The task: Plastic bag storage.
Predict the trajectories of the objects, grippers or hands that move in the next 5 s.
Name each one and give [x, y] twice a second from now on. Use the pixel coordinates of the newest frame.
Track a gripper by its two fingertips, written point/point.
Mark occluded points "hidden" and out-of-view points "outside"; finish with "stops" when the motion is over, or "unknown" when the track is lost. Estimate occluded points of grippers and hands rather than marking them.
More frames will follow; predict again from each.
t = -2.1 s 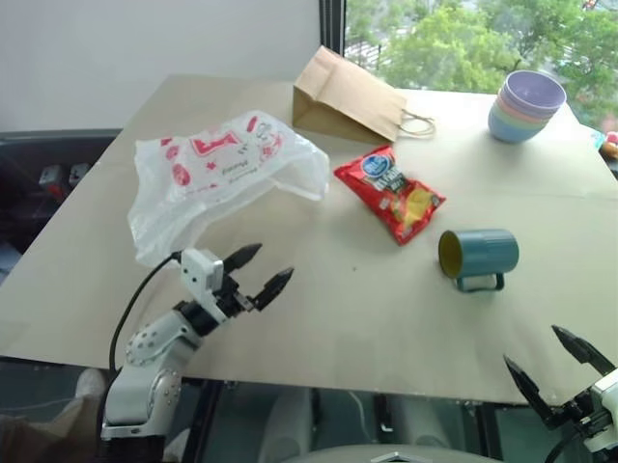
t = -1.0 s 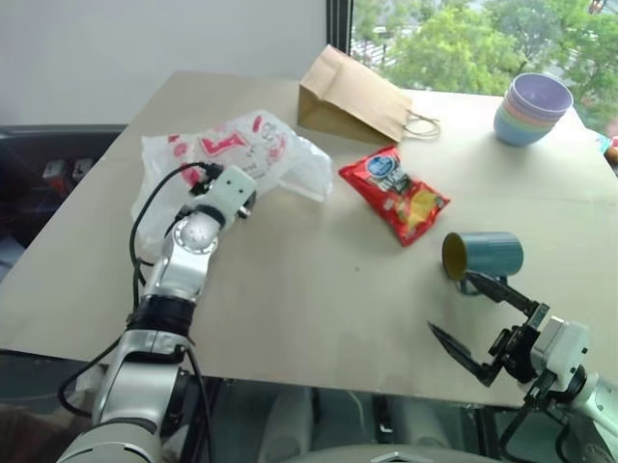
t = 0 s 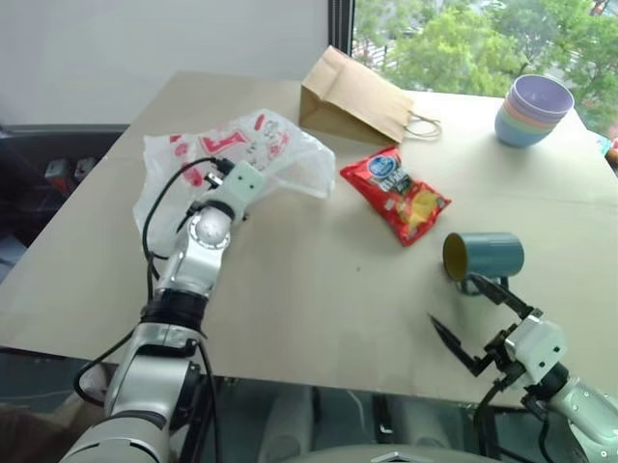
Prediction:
white plastic bag with red print: [225, 173] [250, 168] [265, 171] [266, 170] [261, 174] [257, 178] [249, 202] [240, 202] [226, 198] [225, 201] [224, 203]
teal mug: [483, 258] [482, 252] [483, 246] [487, 243] [415, 225] [343, 208] [300, 210] [245, 224] [220, 238] [218, 239] [216, 241]
red chip packet: [394, 195] [397, 195] [397, 195] [397, 195] [393, 194] [390, 192] [387, 191] [380, 189] [381, 189] [382, 186] [384, 184]
left gripper: [245, 170]/[257, 177] [247, 125]/[252, 128] [260, 113]/[265, 115] [266, 109]/[269, 112] [269, 120]/[273, 122] [273, 131]/[277, 133] [274, 140]/[277, 143] [281, 160]/[285, 163] [271, 173]/[275, 176] [272, 166]/[276, 168] [272, 159]/[276, 161]
right gripper: [428, 313]/[468, 274] [451, 302]/[488, 273] [474, 292]/[498, 257] [483, 263]/[494, 245] [412, 243]/[422, 225] [341, 223]/[349, 205] [299, 224]/[305, 206] [243, 235]/[249, 214] [242, 242]/[251, 206] [305, 220]/[312, 198] [368, 198]/[374, 190]

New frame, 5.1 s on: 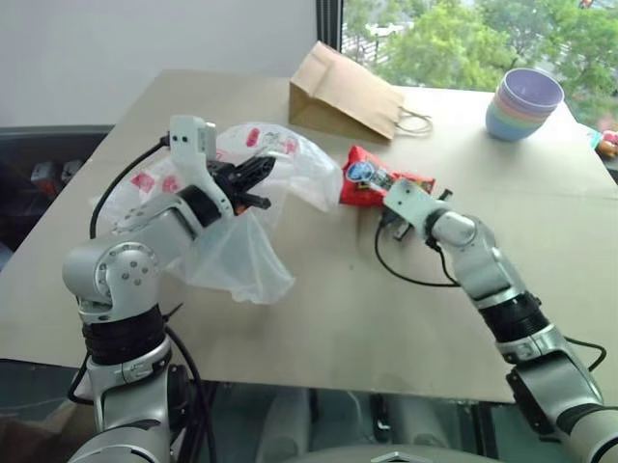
white plastic bag with red print: [224, 204] [221, 200] [217, 195] [216, 190] [213, 192] [212, 195] [210, 198] [268, 186] [322, 181] [325, 187] [328, 187]
teal mug: [215, 241] [215, 239] [212, 238] [213, 238] [213, 238] [214, 238] [214, 238] [256, 226] [293, 216] [302, 217] [305, 217]
red chip packet: [384, 183] [357, 198] [331, 214] [268, 198] [252, 200] [250, 200] [247, 200] [295, 203] [340, 208] [347, 208] [349, 208]
left gripper: [272, 157]/[276, 159] [272, 147]/[276, 150] [278, 151]/[282, 154] [275, 144]/[278, 147] [271, 148]/[274, 150] [268, 155]/[272, 157] [266, 162]/[269, 164] [300, 136]/[304, 137] [328, 144]/[336, 149] [299, 265]/[316, 285] [310, 280]/[323, 295]
right gripper: [380, 194]/[386, 188] [368, 203]/[372, 198] [349, 215]/[352, 209] [264, 192]/[269, 186] [260, 185]/[267, 176] [279, 178]/[289, 164] [298, 171]/[310, 151] [387, 134]/[391, 130] [452, 125]/[456, 121] [425, 169]/[451, 151] [435, 175]/[456, 162]

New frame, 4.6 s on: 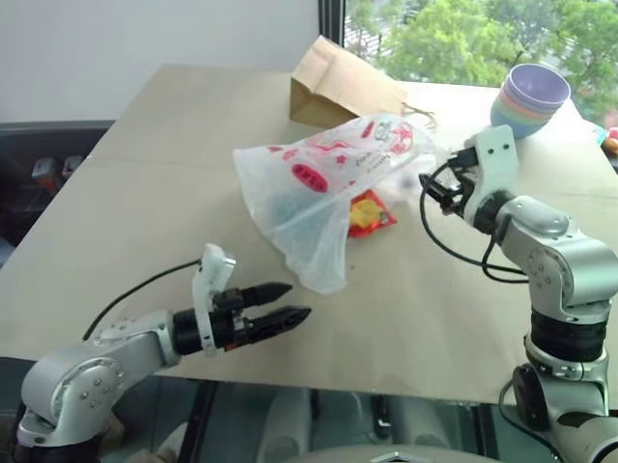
white plastic bag with red print: [326, 187] [328, 187] [329, 186] [372, 103] [408, 124] [415, 151] [415, 160] [412, 160] [413, 155] [413, 155] [401, 129]
teal mug: [305, 217] [305, 217] [305, 217] [332, 169] [364, 178] [377, 194] [377, 198] [375, 198] [376, 195] [374, 196] [375, 184]
red chip packet: [349, 207] [349, 208] [349, 209] [374, 154] [402, 165] [404, 177] [399, 179] [395, 176] [397, 173] [396, 174] [411, 162]
left gripper: [293, 287]/[312, 310] [314, 278]/[325, 291] [335, 270]/[339, 272] outside [239, 0]/[250, 0] [315, 122]/[325, 131] [388, 152]/[409, 170] [417, 101]/[431, 111] [439, 101]/[443, 104] [443, 124]/[469, 139] [387, 52]/[406, 61]
right gripper: [419, 175]/[451, 154] [438, 176]/[457, 163] [458, 176]/[463, 173] [510, 57]/[514, 52] [555, 60]/[558, 56] [532, 126]/[535, 122] [514, 153]/[517, 149] [515, 138]/[518, 134] [514, 115]/[517, 111] [508, 105]/[510, 101] [516, 91]/[519, 87]

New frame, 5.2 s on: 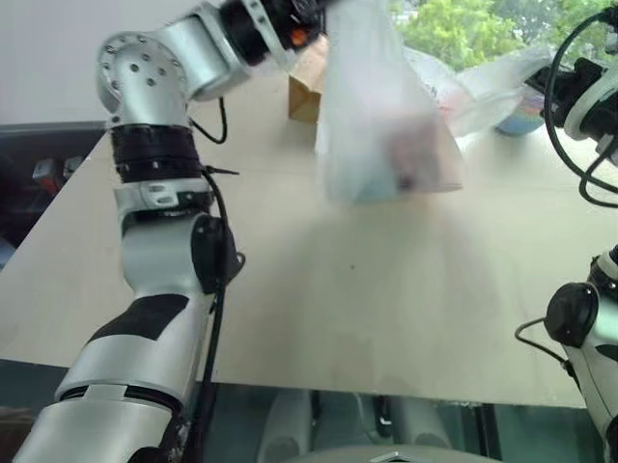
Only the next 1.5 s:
white plastic bag with red print: [394, 110] [389, 118] [381, 214] [387, 215]
teal mug: [378, 176] [351, 173] [362, 204] [356, 208]
red chip packet: [422, 153] [389, 157] [392, 204] [390, 208]
left gripper: [353, 0]/[358, 0] outside [309, 215]/[313, 217] [311, 222]/[315, 224]
right gripper: [524, 82]/[527, 78] [537, 52]/[541, 51] [485, 257]/[489, 252] [489, 255]/[498, 241]

